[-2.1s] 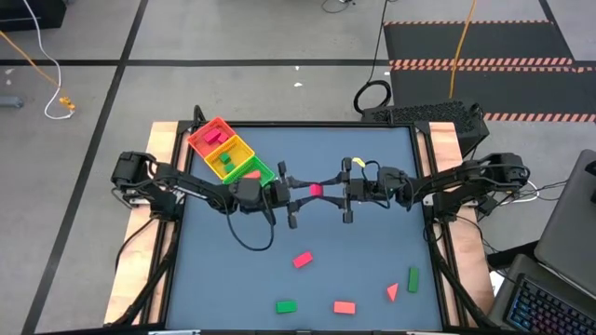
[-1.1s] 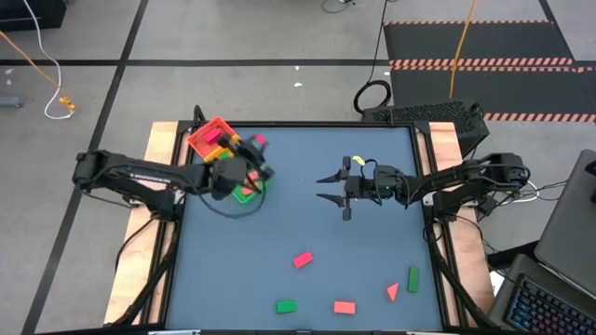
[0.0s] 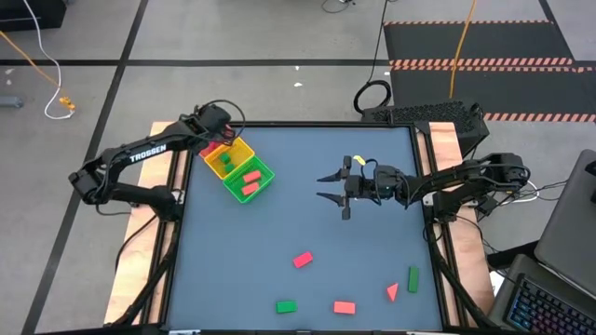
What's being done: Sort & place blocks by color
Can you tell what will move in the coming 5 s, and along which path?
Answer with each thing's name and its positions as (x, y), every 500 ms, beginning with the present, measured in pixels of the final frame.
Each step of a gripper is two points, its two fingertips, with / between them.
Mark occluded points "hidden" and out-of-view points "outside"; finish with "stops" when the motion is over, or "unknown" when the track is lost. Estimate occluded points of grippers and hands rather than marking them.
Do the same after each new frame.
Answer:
pink rectangular block: (303, 260) (303, 260) (303, 260) (303, 260) (303, 260) (303, 260) (302, 252) (300, 232) (297, 212) hidden (214, 137)
robot's left gripper: (204, 123)/(218, 128) (215, 126)/(232, 133) (270, 185)/(275, 199) (289, 229)/(290, 245) (310, 251)/(313, 266) (301, 249)/(307, 263) (300, 253)/(306, 266) (302, 253)/(305, 261) (300, 220)/(303, 228) (257, 161)/(261, 167) (230, 137)/(236, 142)
robot's right gripper: (316, 191)/(316, 180) (316, 191)/(316, 180) (316, 185)/(319, 175) (318, 202)/(319, 192) (322, 232)/(321, 222) (323, 235)/(323, 225) (323, 235)/(323, 225) (324, 235)/(323, 225) (324, 235)/(323, 225) (324, 237)/(324, 227) (326, 243)/(325, 232)

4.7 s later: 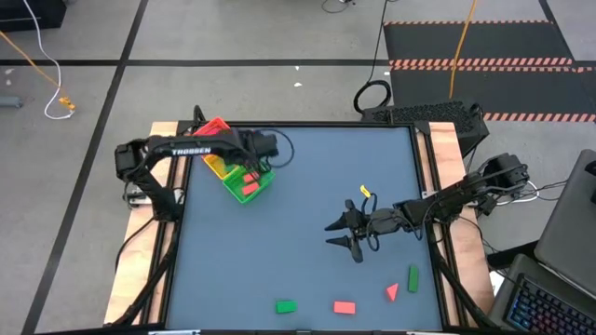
green rectangular block: (286, 306) (286, 306) (286, 306) (286, 306) (286, 306) (286, 306) (286, 306) (286, 306) (287, 304) (288, 299) (288, 294)
robot's left gripper: (244, 151)/(249, 156) (222, 130)/(228, 135) (206, 125)/(214, 129) (210, 127)/(225, 135) (260, 168)/(267, 180) (274, 240)/(275, 255) (277, 278)/(278, 294) (283, 302)/(282, 318) (279, 295)/(281, 311) (282, 290)/(284, 306) (283, 294)/(285, 303)

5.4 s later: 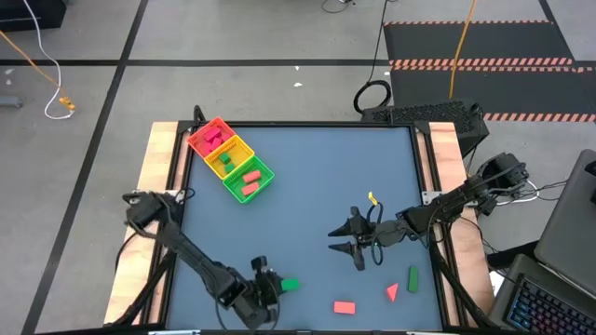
green rectangular block: (289, 285) (259, 213) hidden hidden hidden hidden hidden (238, 160) stops
robot's left gripper: (283, 282)/(285, 290) (264, 204)/(268, 211) (228, 156)/(234, 161) (224, 145)/(230, 150) (221, 154)/(227, 159) (221, 152)/(233, 161) (254, 151)/(265, 162) (298, 205)/(300, 220) (292, 224)/(293, 238) stops
robot's right gripper: (328, 245)/(328, 235) (328, 244)/(328, 234) (328, 244)/(328, 234) (328, 244)/(328, 234) (328, 244)/(328, 234) (328, 244)/(328, 234) (327, 243)/(328, 233) (323, 254)/(322, 243) (324, 274)/(322, 263) (332, 298)/(332, 286) (340, 311)/(340, 299)

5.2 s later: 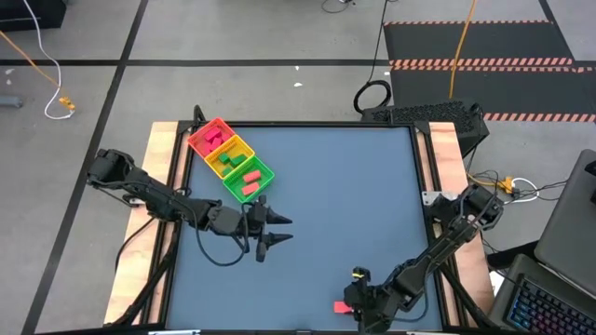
orange rectangular block: (345, 307) (342, 302) (338, 297) (327, 282) (308, 254) (299, 240) (297, 241) (297, 239) (296, 238) (294, 232) (277, 205)
robot's left gripper: (292, 223)/(293, 236) (292, 223)/(292, 236) (292, 223)/(292, 236) (292, 223)/(292, 236) (290, 227)/(289, 242) (287, 232)/(286, 247) (291, 233)/(290, 249) (296, 229)/(295, 244) (295, 232)/(295, 242) (295, 231)/(295, 241) (280, 205)/(283, 213)
robot's right gripper: (345, 315)/(345, 302) (347, 314)/(347, 302) (342, 306)/(343, 297) (329, 292)/(329, 283) (309, 250)/(310, 242) (301, 241)/(303, 232) stops

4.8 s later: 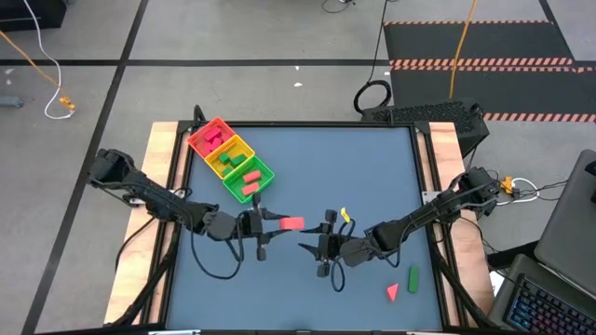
orange rectangular block: (292, 223) (255, 179) (249, 172) (244, 181) (243, 185) stops
robot's left gripper: (290, 220)/(291, 230) (255, 177)/(260, 184) (246, 167)/(252, 172) (241, 165)/(254, 176) (243, 169)/(258, 182) (281, 206)/(282, 223) (283, 211)/(285, 228) stops
robot's right gripper: (299, 240)/(301, 230) (299, 240)/(301, 229) (299, 239)/(301, 228) (301, 245)/(302, 234) (313, 251)/(315, 241) (350, 300)/(349, 290) (378, 316)/(374, 306) (387, 307)/(383, 297) (397, 312)/(391, 301) (403, 300)/(398, 290) (405, 300)/(401, 290)

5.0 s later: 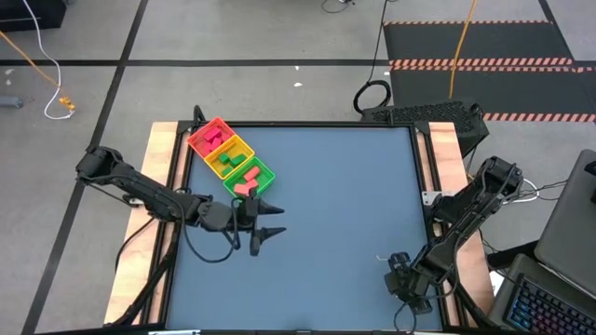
orange triangular block: hidden (391, 294) (355, 268) (320, 243) (303, 232) stops
robot's left gripper: (285, 212)/(286, 229) (285, 212)/(286, 229) (285, 214)/(286, 232) (284, 223)/(283, 242) (293, 235)/(292, 251) (293, 230)/(294, 246) (298, 224)/(299, 243) (302, 227)/(301, 245) (302, 231)/(301, 246) (304, 228)/(303, 242) (304, 226)/(304, 238)
robot's right gripper: (405, 300)/(401, 290) (394, 303)/(390, 296) (339, 283)/(336, 275) (307, 242)/(306, 233) (298, 234)/(298, 225) stops

